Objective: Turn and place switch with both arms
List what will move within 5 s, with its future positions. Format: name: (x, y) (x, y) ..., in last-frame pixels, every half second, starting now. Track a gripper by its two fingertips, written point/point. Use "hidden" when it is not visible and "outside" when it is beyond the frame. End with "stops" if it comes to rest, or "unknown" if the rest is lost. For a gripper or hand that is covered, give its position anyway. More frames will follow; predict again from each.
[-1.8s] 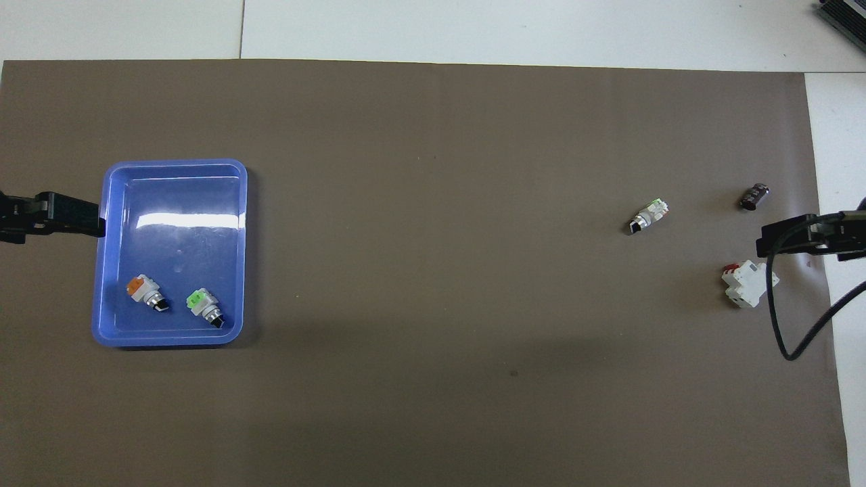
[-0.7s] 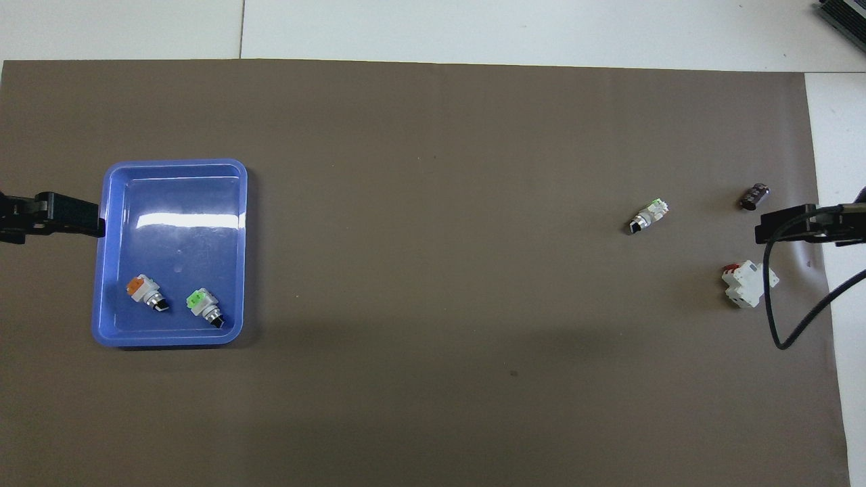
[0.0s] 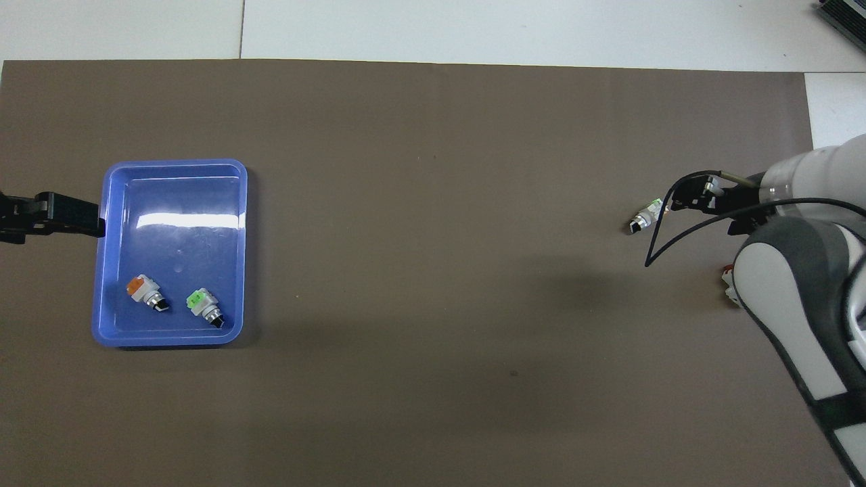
white rotary switch with green base and black knob: (648, 215) (648, 215) (648, 215) (648, 215) (649, 216) (614, 199) (513, 182) (391, 194) (342, 205) stops
robot's left gripper: (97, 228)/(21, 234) (97, 228)/(21, 234) (97, 228)/(21, 234) (97, 228)/(21, 234) (97, 228)/(21, 234) (97, 228)/(21, 234) (97, 228)/(21, 234) (97, 228)/(21, 234) (115, 228)/(40, 232) (171, 201)/(109, 211) (254, 163)/(211, 174)
robot's right gripper: (726, 227)/(673, 204) (668, 221)/(631, 191) (672, 233)/(637, 201) (666, 232)/(635, 200) (654, 222)/(642, 208) (617, 201)/(610, 185) (503, 193)/(499, 172) (381, 198)/(380, 173) (339, 216)/(338, 191) stops

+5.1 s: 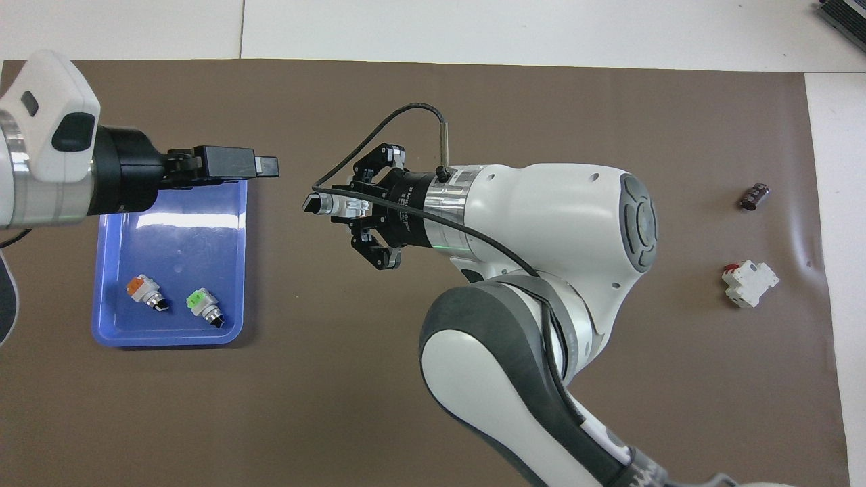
robot's left gripper: (273, 165)/(236, 172) (281, 182)/(251, 173) (308, 198)/(283, 185) (320, 206)/(298, 193) (320, 206)/(309, 199) (318, 207)/(307, 201) (315, 203)/(305, 206) (315, 202)/(307, 210) (323, 202)/(321, 211) stops

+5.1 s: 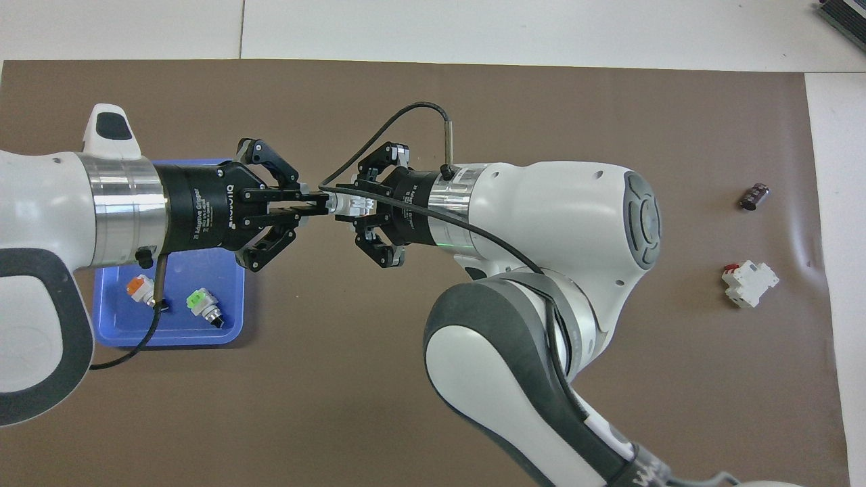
white rotary switch with green base and black knob: (345, 203) (345, 203) (320, 197) (243, 196) (173, 211) (152, 214) (154, 199) (164, 193) stops
robot's left gripper: (322, 196)/(322, 205) (321, 196)/(321, 205) (313, 191)/(313, 200) (223, 187)/(222, 195) (152, 214)/(149, 220) (145, 213)/(140, 216) (139, 203)/(112, 217) (121, 169)/(70, 193) (94, 174)/(31, 195) (137, 208)/(58, 213) (107, 194)/(30, 207)
robot's right gripper: (339, 215)/(340, 189) (339, 215)/(339, 189) (338, 239)/(340, 171) (384, 231)/(370, 162) (542, 183)/(500, 142) (676, 171)/(620, 145) (809, 196)/(736, 179) (840, 214)/(762, 199) (836, 216)/(759, 202) (845, 221)/(768, 210) (828, 241)/(753, 230)

